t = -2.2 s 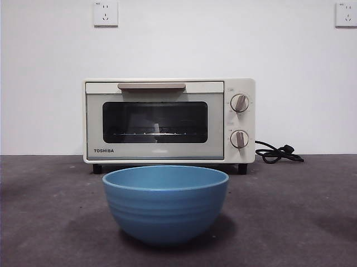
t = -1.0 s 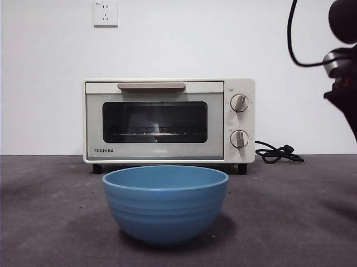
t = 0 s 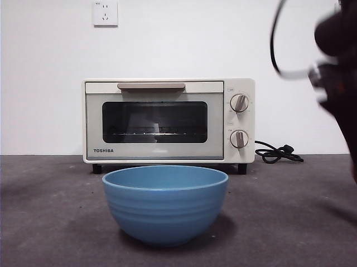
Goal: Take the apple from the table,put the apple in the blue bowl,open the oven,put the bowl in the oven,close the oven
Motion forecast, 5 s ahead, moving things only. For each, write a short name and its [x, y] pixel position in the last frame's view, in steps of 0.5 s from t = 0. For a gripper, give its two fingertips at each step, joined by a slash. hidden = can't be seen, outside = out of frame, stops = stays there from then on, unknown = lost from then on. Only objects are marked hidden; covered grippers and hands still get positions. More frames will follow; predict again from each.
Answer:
red and yellow apple: hidden [212, 81] [163, 167] [164, 187] stops
oven door with glass window: [155, 121] [155, 121] [155, 121] [155, 121] [155, 121] [155, 121] [155, 121] [155, 121] [155, 121] [153, 122] [151, 127]
left gripper: outside outside outside outside outside [70, 70]/[73, 68] [129, 59]/[131, 56] [137, 80]/[140, 77] [144, 85]/[147, 83] [147, 91]/[149, 88] [133, 103]/[137, 100]
right gripper: outside [176, 81]/[240, 95] [124, 180]/[196, 176] [122, 175]/[202, 186] [122, 135]/[204, 149] [248, 26]/[257, 29] outside outside outside outside outside

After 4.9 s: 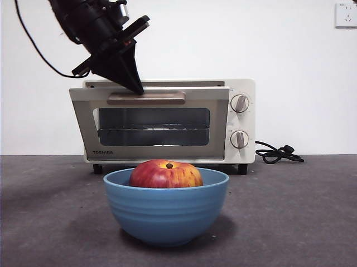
red and yellow apple: [166, 189] [166, 189] [166, 189] [166, 189] [166, 189] [166, 189] [169, 186] [175, 182] [171, 99] [181, 103] [189, 109]
blue bowl: [166, 204] [166, 204] [166, 204] [166, 204] [166, 204] [166, 204] [169, 201] [175, 196] [170, 107] [178, 111] [185, 118]
oven door with glass window: [152, 123] [148, 136] [146, 159] [146, 166] stops
left gripper: [140, 95]/[143, 92] [116, 124]/[120, 120] [103, 142]/[108, 140] [77, 100]/[82, 97] [27, 29]/[34, 26] outside outside outside outside outside outside
right gripper: outside outside outside outside [235, 113]/[265, 128] [213, 158]/[258, 172] [209, 167]/[244, 177] [222, 179]/[233, 180] [202, 108]/[204, 113] [203, 114]/[205, 118] [207, 121]/[210, 125]

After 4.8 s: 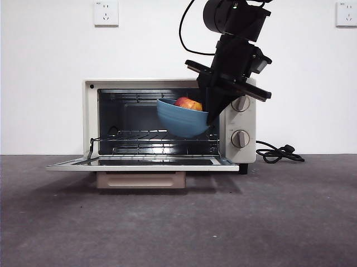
oven door with glass window: [146, 166] [146, 166] [146, 166] [146, 166] [146, 166] [146, 166] [146, 166] [146, 165] [147, 153] [151, 128] [155, 121]
left gripper: outside outside outside outside [5, 47]/[8, 45] [27, 131]/[32, 127] [35, 165]/[39, 161] [45, 185]/[49, 181] [62, 168]/[65, 165] [82, 121]/[84, 118] [92, 80]/[93, 78]
right gripper: [206, 121]/[209, 125] [209, 121]/[211, 125] [203, 116]/[213, 122] [214, 77]/[226, 82] [233, 42]/[246, 45] outside outside outside outside outside outside

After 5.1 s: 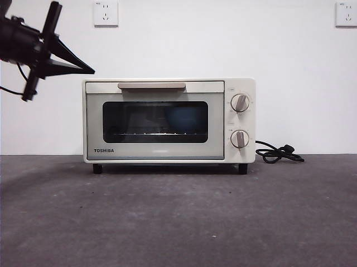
left gripper: [93, 73]/[94, 71] [11, 18]/[14, 15] outside outside outside outside outside outside outside outside outside

